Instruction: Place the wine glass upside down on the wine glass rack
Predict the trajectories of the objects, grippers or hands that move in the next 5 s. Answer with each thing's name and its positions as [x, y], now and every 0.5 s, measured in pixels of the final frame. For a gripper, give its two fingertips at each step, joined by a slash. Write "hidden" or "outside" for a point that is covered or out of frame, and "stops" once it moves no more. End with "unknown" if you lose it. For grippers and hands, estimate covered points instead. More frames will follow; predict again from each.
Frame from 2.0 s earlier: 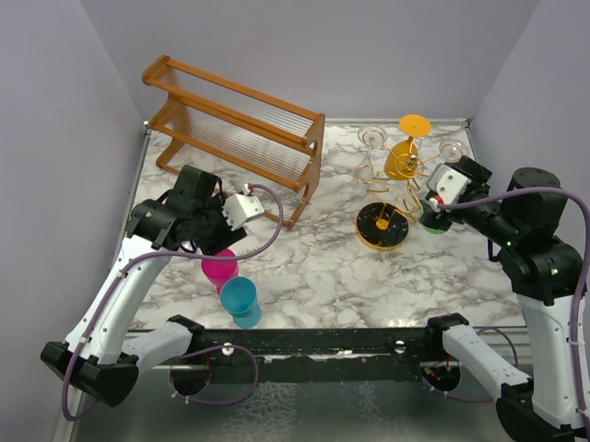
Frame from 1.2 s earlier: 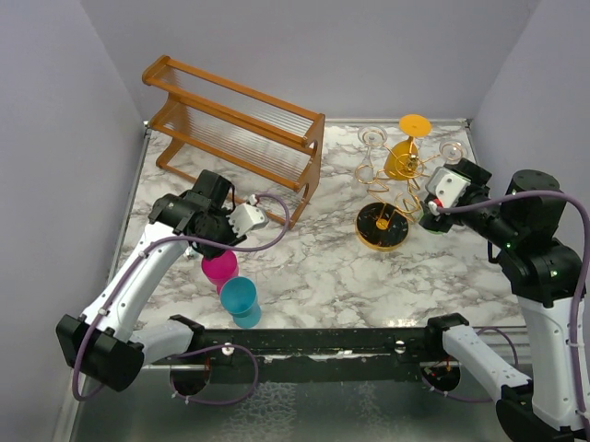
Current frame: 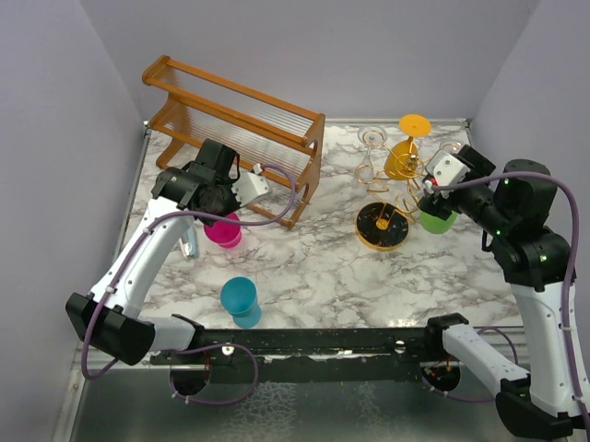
pink wine glass: [223, 230] [261, 212] [306, 184] [320, 157] [324, 146] [326, 134] [328, 129] [331, 127] [339, 130] [348, 142] [345, 154]
robot's left gripper: [216, 213]/[217, 214] [246, 194]/[247, 195] [281, 168]/[281, 169] [288, 143]/[289, 144] [290, 133]/[291, 134] [291, 122]/[291, 123] [295, 121]/[296, 121] [299, 122]/[300, 123] [291, 126]/[301, 137] [260, 118]/[284, 142] [245, 114]/[275, 141]
robot's right gripper: [425, 187]/[451, 155] [413, 179]/[443, 145] [396, 172]/[417, 143] [382, 170]/[401, 137] [375, 167]/[391, 137] [372, 144]/[382, 129] [375, 126]/[381, 120] [376, 120]/[377, 120] [386, 112]/[387, 111] [396, 115]/[397, 113] [374, 133]/[375, 132]

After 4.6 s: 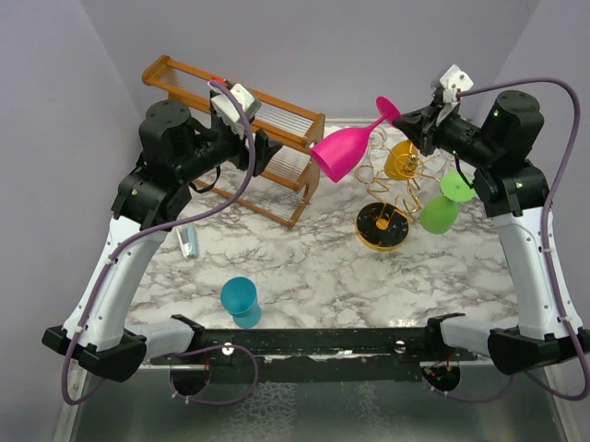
pink wine glass: [347, 146] [344, 156] [342, 165] [339, 174] [340, 179] [343, 181] [348, 184] [353, 184] [357, 185] [361, 186] [364, 188]
robot's left gripper: [256, 117]/[282, 142] [244, 114]/[274, 140] [241, 112]/[271, 139] [240, 113]/[270, 139] [241, 114]/[271, 140] stops
robot's right gripper: [394, 119]/[396, 118] [369, 138]/[370, 136] [367, 146]/[368, 144] [375, 145]/[376, 143] [375, 148]/[376, 146] [376, 151]/[377, 149] [379, 153]/[380, 151] [382, 154]/[383, 152] [385, 155]/[386, 153] [388, 156]/[389, 154] [389, 158]/[390, 156]

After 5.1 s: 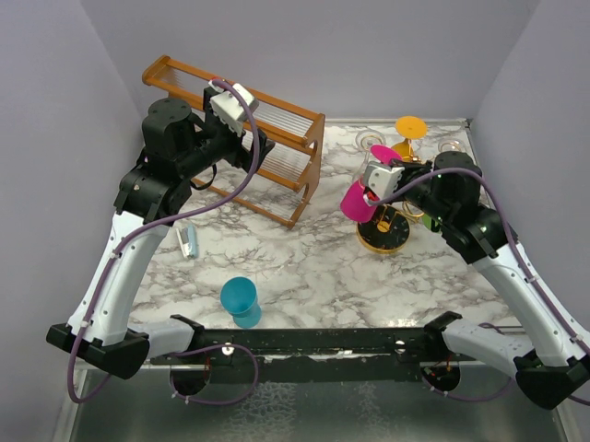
pink wine glass: [365, 189] [366, 194] [364, 200] [361, 206] [360, 212] [363, 210] [366, 202] stops
robot's left gripper: [245, 116]/[274, 142] [246, 116]/[274, 143] [247, 117]/[275, 143] [246, 117]/[275, 143] [247, 116]/[275, 143] [247, 116]/[275, 143] [248, 119]/[276, 146] [249, 120]/[276, 147] [250, 122]/[277, 150] [252, 126]/[277, 154] [261, 175]/[272, 210]
robot's right gripper: [390, 161]/[390, 159] [389, 167]/[389, 165] [386, 169]/[387, 168] [382, 174]/[382, 172] [379, 179]/[380, 177] [377, 183]/[378, 178] [375, 186]/[376, 181] [372, 189]/[372, 185] [368, 193]/[369, 190] [364, 202]/[365, 189] [361, 210]/[364, 187]

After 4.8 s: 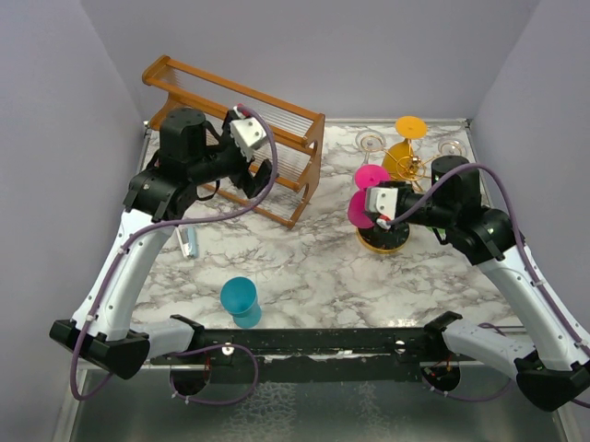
blue wine glass: [241, 301] [241, 301] [241, 301] [241, 301] [244, 299] [267, 250] [288, 191] [307, 139] [314, 133] [317, 133] [321, 140]
robot's left gripper: [259, 143]/[279, 174] [256, 211]/[261, 245] [247, 258]/[247, 288] [245, 274]/[245, 287] [247, 279]/[247, 280] [263, 235]/[263, 236] [274, 172]/[274, 173] [287, 119]/[288, 120] [292, 115]/[293, 116] [294, 115]/[295, 116] [294, 122]/[298, 128]
robot's right gripper: [361, 210]/[363, 191] [362, 208]/[366, 184] [363, 206]/[368, 181] [363, 206]/[368, 182] [363, 206]/[368, 181] [365, 201]/[372, 176] [364, 175]/[375, 150] [350, 148]/[361, 135] [351, 142]/[359, 136] [353, 138]/[358, 135] [362, 130]/[364, 129]

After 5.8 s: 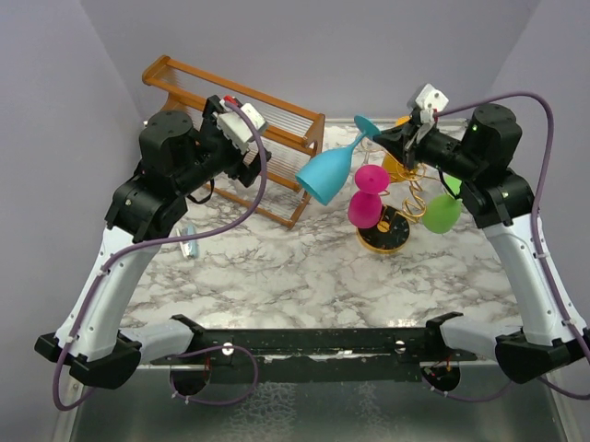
blue wine glass: [332, 168] [349, 204] [368, 230] [379, 227] [385, 226] [387, 225] [390, 223] [393, 222] [396, 222] stops
robot's right gripper: [374, 136]/[375, 135] [378, 170]/[378, 168] [402, 184]/[403, 181] [407, 187]/[408, 185] [409, 189]/[410, 187] [410, 190]/[411, 188] [414, 188]/[415, 186] [418, 186]/[419, 185] [424, 186]/[424, 184] [425, 188]/[426, 186] [426, 191]/[426, 189]

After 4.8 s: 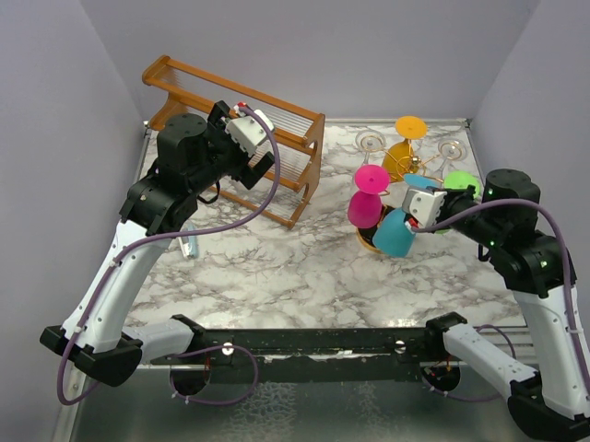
blue wine glass: [397, 224] [397, 229] [397, 236] [400, 234] [412, 227] [410, 223] [408, 220] stops
robot's left gripper: [241, 127]/[270, 158] [242, 127]/[270, 158] [243, 127]/[271, 159] [244, 127]/[272, 159] [244, 127]/[272, 159] [246, 128]/[273, 160] [247, 130]/[273, 162] [247, 133]/[273, 165] [228, 142]/[259, 166] [187, 137]/[228, 151] [166, 142]/[210, 150]
robot's right gripper: [426, 189]/[426, 188] [426, 195]/[426, 193] [424, 204]/[424, 202] [423, 207]/[425, 203] [423, 210]/[426, 202] [423, 214]/[427, 204] [423, 222]/[429, 206] [421, 226]/[433, 201] [431, 180]/[455, 161] [438, 147]/[478, 133] [455, 158]/[507, 148]

